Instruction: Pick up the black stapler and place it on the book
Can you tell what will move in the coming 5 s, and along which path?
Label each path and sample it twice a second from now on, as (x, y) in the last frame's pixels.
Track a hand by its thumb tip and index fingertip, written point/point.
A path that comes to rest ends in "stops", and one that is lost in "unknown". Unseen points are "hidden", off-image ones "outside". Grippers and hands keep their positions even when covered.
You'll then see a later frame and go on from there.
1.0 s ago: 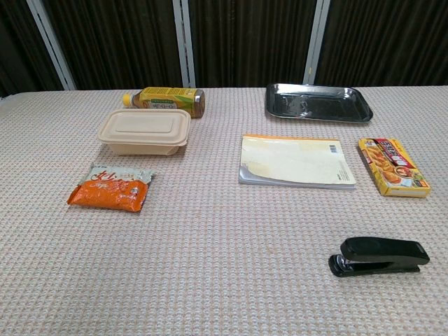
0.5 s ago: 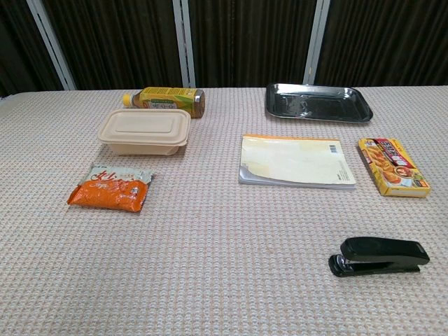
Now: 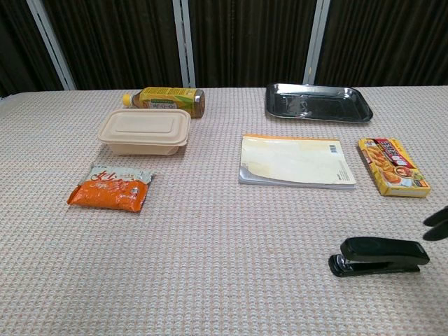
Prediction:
black stapler: (379, 256) (379, 256) (379, 256) (379, 256) (382, 249) (378, 232) (345, 198) (294, 160) (284, 136) (285, 125) (292, 141)
five-fingered robot hand: (447, 308)/(423, 238) (407, 295)/(354, 223) (367, 288)/(328, 234) (365, 273)/(344, 242) (369, 258)/(358, 235) (365, 242)/(355, 219) (333, 208)/(322, 184) (281, 169)/(269, 147) (272, 143)/(262, 124) (273, 132)/(265, 112) (282, 148)/(269, 125)

